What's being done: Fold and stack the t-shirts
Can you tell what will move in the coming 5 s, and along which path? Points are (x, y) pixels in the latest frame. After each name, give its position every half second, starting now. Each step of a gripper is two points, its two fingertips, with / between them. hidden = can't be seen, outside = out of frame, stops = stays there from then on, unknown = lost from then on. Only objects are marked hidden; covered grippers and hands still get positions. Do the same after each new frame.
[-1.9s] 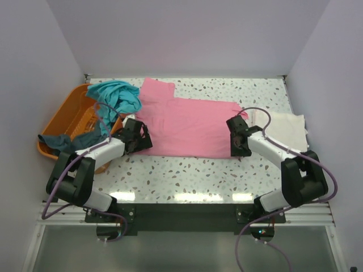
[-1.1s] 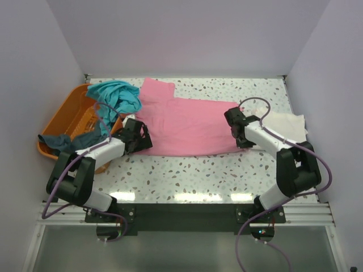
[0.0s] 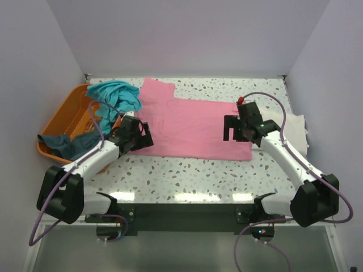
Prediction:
pink t-shirt: (188, 124) (188, 124) (188, 131) (187, 146) (186, 153) stops
robot's left gripper: (133, 147)/(151, 142) (137, 148)/(155, 143) (138, 162)/(156, 156) (141, 181)/(158, 173) (133, 182)/(152, 173) (150, 124)/(170, 118) (154, 100)/(171, 96) (138, 103)/(153, 99) (147, 101)/(147, 101) (145, 101)/(146, 101) (146, 104)/(146, 104)
robot's right gripper: (225, 137)/(245, 138) (205, 149)/(223, 149) (210, 154)/(228, 154) (218, 168)/(237, 172) (222, 169)/(242, 173) (224, 130)/(244, 135) (224, 130)/(244, 135) (223, 132)/(242, 136) (224, 134)/(243, 138) (227, 123)/(238, 124) (232, 129)/(238, 129)

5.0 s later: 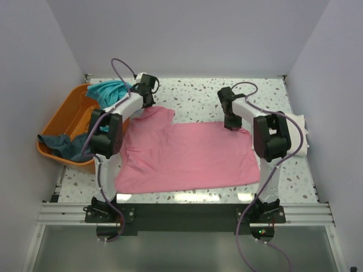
pink t-shirt: (186, 154) (186, 154) (186, 154) (187, 155) (187, 155) (187, 155) (187, 155) (187, 157) (187, 161) (187, 164) (187, 165)
teal t-shirt: (112, 102) (112, 102) (112, 103) (109, 109) stops
robot's left gripper: (146, 104)/(146, 104) (146, 101)/(146, 101) (145, 106)/(145, 106) (143, 116)/(143, 116) (143, 115)/(144, 115) (144, 115)/(144, 115) (144, 112)/(144, 111) (137, 130)/(137, 130) (131, 145)/(132, 144) (128, 149)/(128, 149) (127, 169)/(128, 169)
robot's right gripper: (232, 129)/(238, 129) (237, 129)/(238, 129) (240, 129)/(240, 129) (241, 131)/(243, 131) (233, 128)/(239, 127) (236, 127)/(237, 127) (239, 126)/(239, 126) (249, 133)/(249, 133) (255, 139)/(255, 139) (257, 138)/(257, 138) (258, 144)/(258, 144)

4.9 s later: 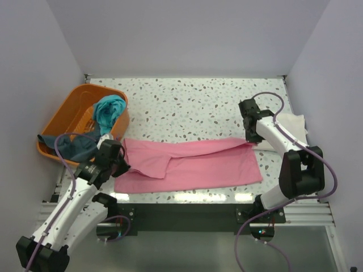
pink t-shirt: (187, 165) (187, 165) (187, 166) (189, 160) (190, 150) (173, 148) (173, 142) stops
robot's left gripper: (128, 167)/(128, 167) (115, 169)/(133, 158) (138, 165)/(156, 158) (146, 149)/(163, 143) (172, 104)/(188, 100) (173, 98)/(188, 94) (171, 94)/(185, 87) (168, 97)/(186, 92) (140, 183)/(159, 178) (146, 193)/(153, 191) (149, 197)/(154, 196)
robot's right gripper: (258, 142)/(258, 142) (248, 149)/(268, 150) (216, 148)/(234, 149) (215, 155)/(233, 156) (193, 179)/(210, 178) (162, 200)/(179, 193) (166, 183)/(184, 175) (186, 182)/(205, 179) (193, 188)/(212, 186) (192, 190)/(210, 189) (193, 192)/(206, 192)

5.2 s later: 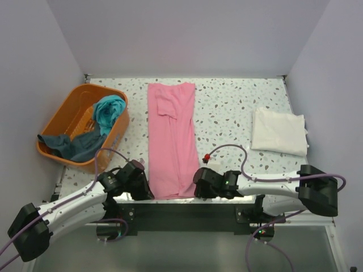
pink t-shirt: (173, 142) (173, 140) (172, 129) (172, 121) (172, 118) (172, 118) (172, 118) (172, 118) (174, 121) (180, 138) (184, 140)
robot's left gripper: (152, 198)/(153, 197) (154, 192)/(155, 192) (159, 160)/(159, 160) (157, 128)/(158, 128) (154, 122)/(155, 122) (144, 124)/(161, 117) (140, 154)/(157, 148) (147, 153)/(157, 149) (154, 150)/(154, 150) (160, 176)/(160, 176) (160, 162)/(161, 162)
robot's right gripper: (195, 194)/(201, 194) (196, 192)/(197, 192) (193, 159)/(193, 159) (191, 121)/(191, 121) (190, 119)/(192, 119) (186, 118)/(204, 120) (190, 142)/(205, 147) (189, 143)/(197, 147) (193, 148)/(195, 149) (205, 173)/(206, 173) (210, 163)/(211, 163)

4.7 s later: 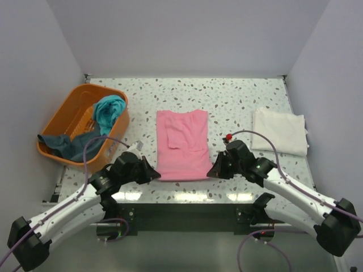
pink t-shirt: (183, 146) (184, 137) (183, 133) (183, 131) (183, 129) (183, 128) (183, 128) (184, 128) (207, 133) (234, 131) (256, 128)
robot's left gripper: (159, 175)/(159, 175) (161, 151)/(162, 151) (157, 127)/(157, 127) (159, 115)/(160, 115) (154, 113)/(168, 108) (144, 124)/(162, 118) (133, 160)/(151, 154) (131, 165)/(149, 159) stops
robot's right gripper: (208, 175)/(209, 175) (211, 152)/(211, 152) (207, 127)/(207, 127) (204, 117)/(205, 117) (197, 110)/(208, 115) (200, 114)/(217, 118) (196, 127)/(212, 129) (198, 127)/(203, 128) (225, 131)/(225, 131) (266, 121)/(266, 121) (280, 107)/(281, 107)

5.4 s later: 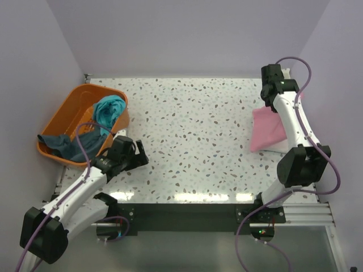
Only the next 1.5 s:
pink t-shirt: (276, 125) (279, 129) (281, 133) (282, 135)
robot's left gripper: (129, 165)/(147, 159) (129, 165)/(148, 159) (130, 159)/(148, 153) (120, 141)/(139, 133)
robot's right gripper: (291, 112)/(291, 112) (296, 124)/(315, 123) (276, 113)/(297, 121) (261, 126)/(279, 136)

